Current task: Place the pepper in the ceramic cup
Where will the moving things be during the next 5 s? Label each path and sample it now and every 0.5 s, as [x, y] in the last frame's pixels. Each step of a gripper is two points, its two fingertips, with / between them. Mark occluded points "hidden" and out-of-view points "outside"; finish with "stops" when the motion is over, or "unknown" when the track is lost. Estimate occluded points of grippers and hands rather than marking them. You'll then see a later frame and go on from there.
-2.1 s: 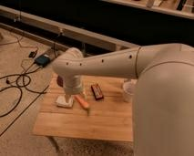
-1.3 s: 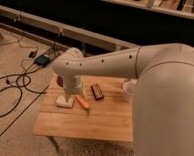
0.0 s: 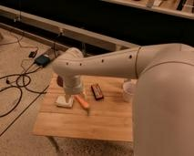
orange pepper with green stem: [83, 103] [83, 103] [83, 103] [83, 103] [83, 103] [83, 103] [83, 103] [83, 103] [83, 103] [83, 100] [83, 95]
robot's right gripper: [68, 103]/[87, 101] [72, 104]/[91, 100] [83, 105]/[98, 96] [80, 102]/[93, 93] [76, 103]/[89, 95] [76, 108]/[88, 99] [77, 109]/[89, 100] [78, 110]/[91, 101] [81, 108]/[88, 103] [84, 104]/[85, 103] [84, 96]/[85, 95]

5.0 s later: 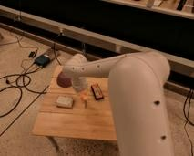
orange pepper with green stem: [83, 95] [87, 94] [89, 95] [90, 95] [89, 96] [89, 96] [84, 88] [86, 81] [84, 76] [85, 77] [88, 80]
robot's right gripper: [84, 96]/[85, 95] [85, 94]/[87, 93] [90, 95]/[91, 95] [91, 96]/[92, 95] [91, 96]/[92, 95] [88, 96]/[90, 96] [83, 90]/[85, 90] [84, 84]/[86, 84] [82, 78]/[83, 79] [84, 82]/[85, 84] [86, 86]/[87, 87]

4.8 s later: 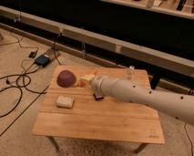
orange pepper with green stem: [87, 79] [89, 82] [89, 82] [94, 78] [101, 78] [109, 82] [116, 84] [122, 86] [125, 84] [127, 82] [126, 80]
robot's right gripper: [85, 84]/[86, 86] [86, 87]/[87, 88] [87, 88]/[87, 89] [91, 83]/[91, 85] [99, 80]/[98, 81] [107, 86]/[107, 87] [116, 87]/[115, 89] [122, 88]/[121, 89] [125, 85]/[124, 86] [128, 82]/[127, 83] [126, 81]/[125, 82]

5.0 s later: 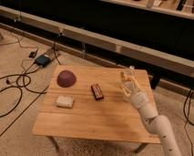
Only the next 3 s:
orange pepper with green stem: [126, 80] [125, 82] [125, 84] [126, 84] [128, 84] [132, 90] [128, 89]
robot's right gripper: [126, 81]/[125, 82] [124, 83]/[123, 84] [124, 86]/[121, 88] [133, 83]/[119, 91] [139, 83]/[120, 93] [138, 82]/[119, 92] [127, 75]/[114, 90]

